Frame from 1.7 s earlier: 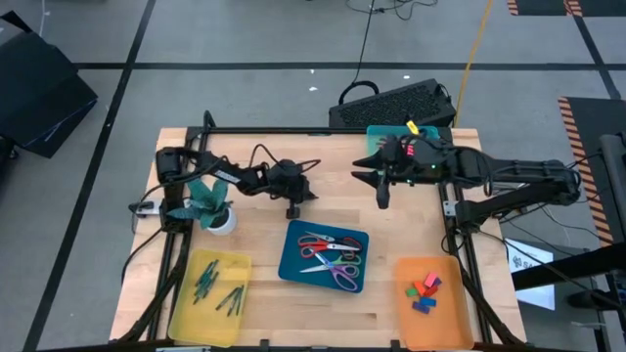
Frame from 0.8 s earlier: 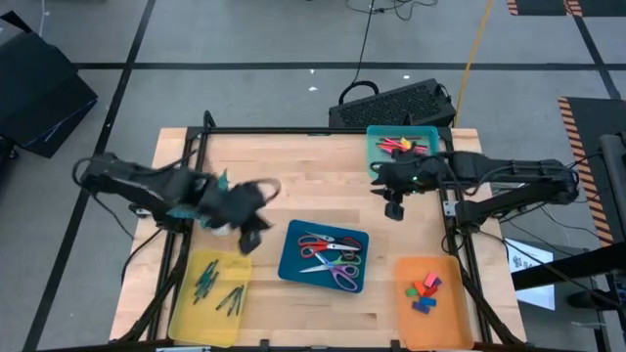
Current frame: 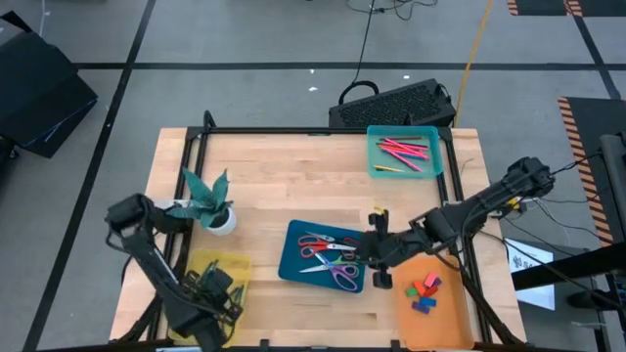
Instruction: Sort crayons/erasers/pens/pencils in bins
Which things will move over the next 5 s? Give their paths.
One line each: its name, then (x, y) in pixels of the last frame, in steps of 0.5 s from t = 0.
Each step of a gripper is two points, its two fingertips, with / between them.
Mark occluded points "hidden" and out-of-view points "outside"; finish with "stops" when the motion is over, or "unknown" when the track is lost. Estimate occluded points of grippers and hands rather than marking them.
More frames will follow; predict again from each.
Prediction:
dark green crayon: (224, 203) (224, 203) (224, 203) (224, 203) (224, 203) (224, 203) (228, 202) (234, 201) (242, 198) stops
robot's left gripper: (221, 290)/(221, 291) (220, 282)/(226, 286) (251, 249)/(260, 258) (282, 169)/(295, 183) (259, 155)/(275, 164) (239, 183)/(247, 197) (223, 196)/(226, 207) (226, 202)/(226, 203) (255, 196)/(255, 196) (265, 190)/(266, 194) (251, 189)/(254, 197)
robot's right gripper: (354, 259)/(354, 253) (362, 262)/(362, 250) (363, 259)/(362, 241) (361, 258)/(360, 240) (357, 260)/(355, 241) (359, 266)/(357, 247) (357, 260)/(356, 241) stops

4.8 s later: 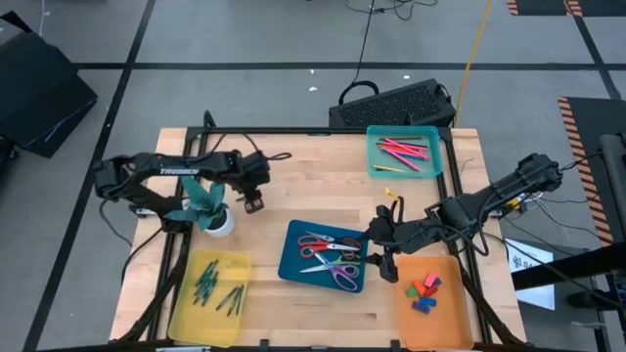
dark green crayon: (246, 198) hidden hidden hidden hidden hidden hidden hidden (227, 315) stops
robot's left gripper: (258, 187)/(260, 196) (253, 192)/(255, 197) (263, 187)/(264, 189) (287, 177)/(287, 177) (286, 205)/(286, 206) (229, 306)/(230, 307) (217, 297)/(222, 299) (253, 244)/(264, 253) (286, 167)/(293, 177) (261, 144)/(268, 154) (258, 135)/(265, 145)
robot's right gripper: (356, 259)/(356, 241) (351, 249)/(353, 232) (345, 239)/(348, 222) (344, 235)/(347, 219) (346, 240)/(348, 223) (349, 245)/(349, 227) (357, 251)/(356, 233) (360, 241)/(361, 224) (334, 189)/(343, 170) (295, 145)/(307, 132) (309, 141)/(324, 139)

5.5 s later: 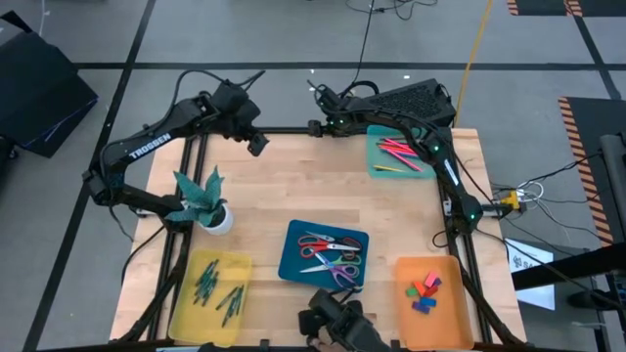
dark green crayon: (319, 135) (312, 141) (304, 147) (298, 152) hidden (296, 165) (294, 166) (293, 170) (304, 180) hidden hidden
robot's left gripper: (260, 133)/(268, 141) (266, 121)/(276, 128) (283, 133)/(287, 144) (293, 136)/(294, 149) (295, 160)/(297, 171) (299, 158)/(301, 168) (296, 162)/(297, 171) (288, 173)/(289, 180) (299, 184)/(300, 186) (304, 185)/(305, 189) (310, 187)/(311, 192)
robot's right gripper: (318, 137)/(332, 137) (299, 150)/(308, 148) (311, 133)/(316, 117) (337, 133)/(340, 112) (338, 130)/(343, 109) (340, 146)/(345, 127) (338, 151)/(343, 132) (336, 157)/(341, 139) (339, 165)/(344, 146) (344, 150)/(349, 131) (334, 141)/(339, 122)

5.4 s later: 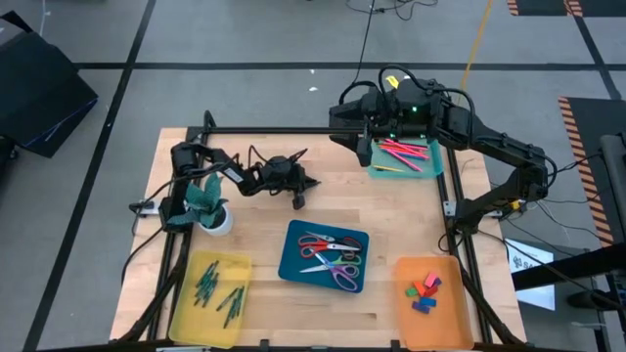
robot's left gripper: (313, 187)/(313, 188) (318, 178)/(318, 180) (303, 191)/(303, 192) (250, 262)/(250, 263) (218, 294)/(219, 296) (225, 291)/(224, 304) (270, 191)/(271, 201) (262, 114)/(268, 119) (268, 104)/(274, 108) (253, 144)/(257, 150) (232, 178)/(233, 185)
robot's right gripper: (329, 136)/(335, 115) (329, 137)/(335, 116) (327, 157)/(330, 134) (337, 218)/(330, 191) (342, 270)/(332, 245) (334, 254)/(325, 231) (337, 194)/(336, 192) (376, 190)/(376, 189) (398, 187)/(398, 185) (408, 203)/(408, 201) (401, 216)/(401, 215)

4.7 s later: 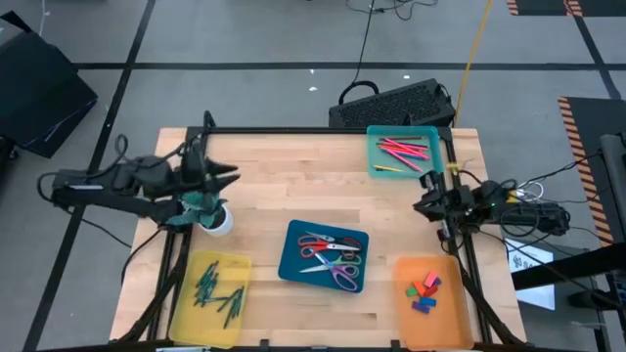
robot's left gripper: (241, 167)/(243, 174) (235, 185)/(235, 192) (222, 180)/(223, 187) (225, 175)/(226, 182) (223, 213)/(220, 221) (240, 215)/(238, 223) (245, 217)/(244, 224) stops
robot's right gripper: (412, 207)/(412, 206) (398, 218)/(397, 217) (397, 219)/(397, 218) (395, 220)/(395, 219) (395, 221)/(394, 219) (395, 221)/(394, 220) (395, 221)/(394, 220) (393, 219)/(393, 218) (392, 214)/(392, 212) stops

